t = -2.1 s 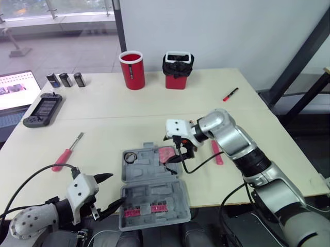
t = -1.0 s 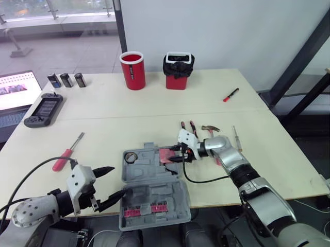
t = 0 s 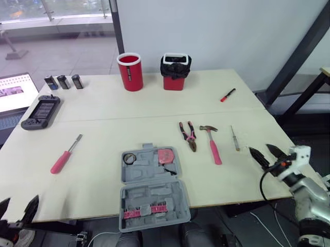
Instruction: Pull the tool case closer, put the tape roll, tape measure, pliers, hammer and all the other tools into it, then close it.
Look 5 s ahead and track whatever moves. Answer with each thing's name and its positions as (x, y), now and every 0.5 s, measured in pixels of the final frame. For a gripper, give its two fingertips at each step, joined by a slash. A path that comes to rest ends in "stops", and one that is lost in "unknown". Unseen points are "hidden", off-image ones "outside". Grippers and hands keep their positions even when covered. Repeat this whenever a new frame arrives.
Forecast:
pink and black pliers: (189, 136) (188, 136) (188, 136) (188, 136) (187, 135) (173, 131) (154, 137) (148, 161) (143, 172) (139, 174) (140, 174)
left gripper: (10, 198)/(38, 195) (34, 177)/(58, 182) (90, 167)/(106, 184) (106, 165)/(121, 184) (107, 163)/(123, 182) (100, 162)/(116, 179) (91, 166)/(109, 183) (95, 177)/(111, 197) (96, 180)/(112, 201) stops
right gripper: (266, 144)/(249, 147) (250, 132)/(234, 138) (220, 130)/(205, 138) (203, 137)/(188, 143) (194, 141)/(184, 145) (183, 135)/(180, 139) (167, 136)/(167, 141) (162, 158)/(161, 163) (157, 168)/(157, 173) (153, 169)/(153, 176) (148, 161)/(149, 175)

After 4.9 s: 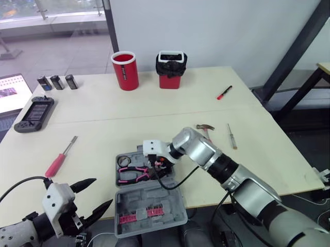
grey tool case: (149, 191) (149, 191) (149, 192) (148, 192) (147, 192) (147, 192) (149, 192) (150, 192) (151, 189) (151, 184) (151, 176)
pink tape measure: hidden (160, 157) hidden hidden hidden hidden (160, 158) (161, 158) (165, 158) (167, 155) (166, 149)
black tape roll: (124, 162) (124, 162) (123, 162) (122, 163) (121, 164) (122, 163) (123, 162) (125, 162) (129, 159) (131, 154) (131, 148)
pink and black pliers: (140, 174) (140, 174) (140, 175) (139, 176) (138, 176) (138, 176) (139, 176) (141, 175) (144, 173) (146, 168) (146, 161)
left gripper: (96, 179)/(113, 199) (96, 179)/(112, 199) (96, 179)/(111, 200) (95, 180)/(111, 201) (95, 180)/(111, 200) (98, 183)/(108, 197) (101, 188)/(104, 193) (110, 191)/(110, 193) (122, 186)/(122, 188) (126, 178)/(125, 180) (126, 171)/(126, 172)
right gripper: (151, 165)/(151, 178) (141, 152)/(142, 166) (142, 168)/(144, 171) (142, 173)/(143, 176) (141, 168)/(142, 171) (153, 166)/(154, 169) (174, 167)/(175, 169) (178, 171)/(178, 173) (175, 179)/(176, 180) (175, 176)/(175, 177) (173, 168)/(174, 170)

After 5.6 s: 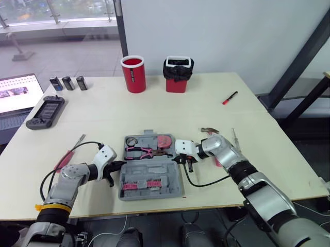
grey tool case: (151, 166) (155, 166) (157, 166) stops
black tape roll: (131, 142) (136, 141) (138, 142) (136, 143) (134, 144) (134, 144) (134, 144) (134, 144) stops
left gripper: (127, 162)/(126, 164) (131, 161)/(130, 163) (133, 162)/(132, 163) (102, 165)/(108, 170) (55, 181)/(72, 185) (17, 195)/(43, 196) (54, 169)/(74, 179) (113, 145)/(122, 167) (138, 146)/(145, 171) (133, 146)/(143, 170) (132, 145)/(143, 168)
right gripper: (172, 159)/(172, 161) (175, 160)/(176, 161) (178, 161)/(178, 162) (195, 152)/(195, 156) (229, 148)/(223, 155) (263, 148)/(248, 156) (251, 140)/(236, 148) (238, 136)/(221, 143) (238, 134)/(221, 139) (239, 133)/(225, 137) (240, 137)/(233, 139)

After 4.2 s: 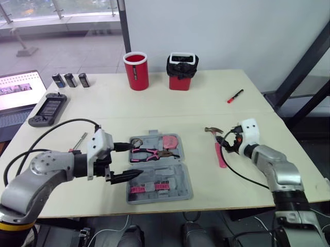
thin clear tester screwdriver: (241, 140) (240, 140) (240, 140) (223, 147) (206, 155) (204, 166) (199, 168) (199, 168) (199, 168) (197, 167) (206, 162)
left gripper: (135, 146)/(144, 171) (132, 146)/(142, 169) (132, 144)/(143, 168) (126, 148)/(136, 171) (119, 152)/(130, 174) (120, 153)/(130, 174) (120, 154)/(130, 175) (120, 156)/(131, 177) (117, 159)/(129, 180) (116, 161)/(129, 181) (120, 158)/(131, 179)
right gripper: (231, 130)/(216, 137) (244, 135)/(231, 137) (238, 139)/(235, 141) (220, 145)/(218, 148) (203, 152)/(201, 155) (201, 161)/(199, 163) (200, 160)/(199, 165) (196, 151)/(207, 172) (187, 162)/(206, 170) (196, 164)/(199, 166) (204, 161)/(206, 163)

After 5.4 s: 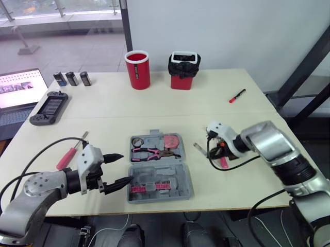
thin clear tester screwdriver: (208, 154) (207, 162) (207, 166) (206, 166) (206, 159) (183, 143) (169, 149) (159, 161) (153, 168) (151, 170) (148, 170)
left gripper: (124, 156)/(134, 177) (124, 155)/(135, 176) (127, 154)/(137, 176) (129, 154)/(138, 177) (123, 156)/(133, 178) (113, 163)/(125, 183) (108, 169)/(121, 188) (104, 175)/(119, 193) (102, 178)/(118, 195) (102, 180)/(118, 197) (102, 182)/(117, 199)
right gripper: (209, 153)/(207, 156) (208, 152)/(204, 154) (207, 155)/(199, 160) (206, 163)/(200, 168) (207, 157)/(204, 160) (185, 141)/(184, 145) (170, 147)/(170, 151) (159, 159)/(159, 163) (154, 167)/(154, 170) (151, 169)/(151, 172) (147, 167)/(147, 174)

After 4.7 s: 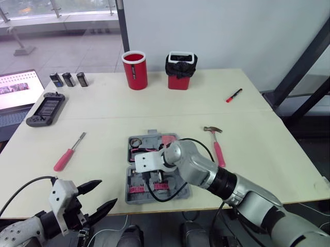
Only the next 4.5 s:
left gripper: (102, 181)/(118, 198) (102, 182)/(117, 199) (102, 179)/(118, 197) (102, 178)/(118, 195) (103, 177)/(117, 195) (102, 177)/(117, 195) (102, 177)/(117, 195) (73, 172)/(92, 186) (13, 195)/(37, 194) (40, 184)/(61, 192)
right gripper: (150, 169)/(150, 172) (146, 167)/(146, 174) (144, 170)/(144, 172) (144, 170)/(144, 172) (146, 169)/(147, 172) (145, 168)/(145, 170) (146, 167)/(147, 169) (167, 141)/(166, 150) (224, 144)/(212, 153) (231, 134)/(216, 142)

